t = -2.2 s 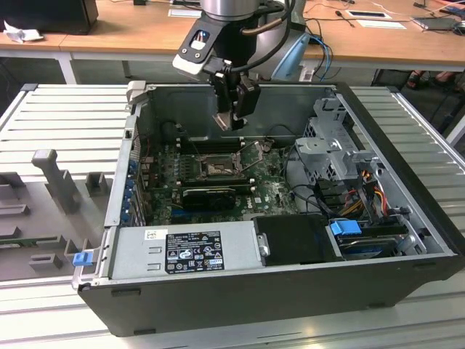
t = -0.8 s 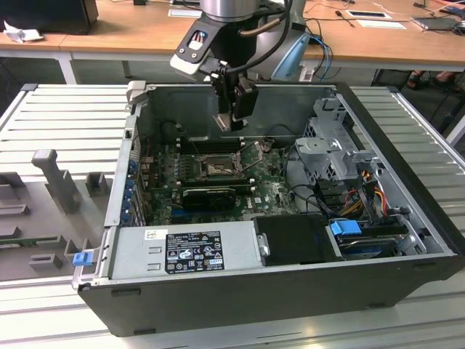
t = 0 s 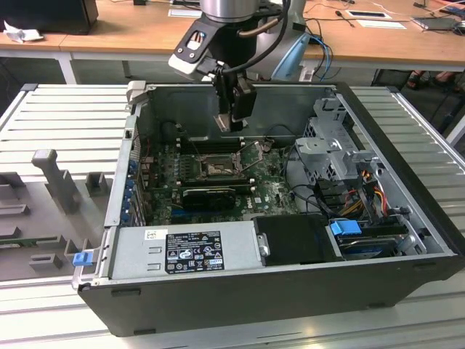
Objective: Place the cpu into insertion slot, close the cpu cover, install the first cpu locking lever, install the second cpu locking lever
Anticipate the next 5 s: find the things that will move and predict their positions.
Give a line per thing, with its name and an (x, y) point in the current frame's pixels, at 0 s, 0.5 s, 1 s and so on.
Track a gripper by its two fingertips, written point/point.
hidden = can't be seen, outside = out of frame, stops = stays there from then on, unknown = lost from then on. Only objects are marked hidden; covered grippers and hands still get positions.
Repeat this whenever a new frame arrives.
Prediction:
silver cpu chip: (231, 122) (231, 124) (231, 125) (231, 127) (231, 129) (230, 131) (229, 132) (229, 134) (228, 135) (228, 137) (228, 140)
gripper: (235, 131)/(226, 116) (234, 133)/(228, 118) (233, 134)/(229, 119) (232, 136)/(229, 121) (231, 139)/(228, 123) (231, 140)/(228, 124) (229, 142)/(226, 126) (229, 142)/(226, 126) (229, 143)/(226, 127) (228, 146)/(226, 130) (228, 149)/(225, 133)

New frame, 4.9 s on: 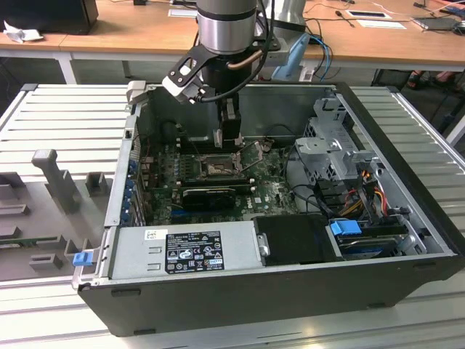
silver cpu chip: (228, 140) (228, 143) (227, 144) (227, 145) (227, 146) (227, 149) (227, 152) stops
gripper: (228, 148)/(226, 132) (228, 153)/(225, 137) (227, 153)/(225, 137) (227, 154)/(225, 138) (227, 155)/(225, 139) (227, 159)/(224, 143) (226, 162)/(224, 146) stops

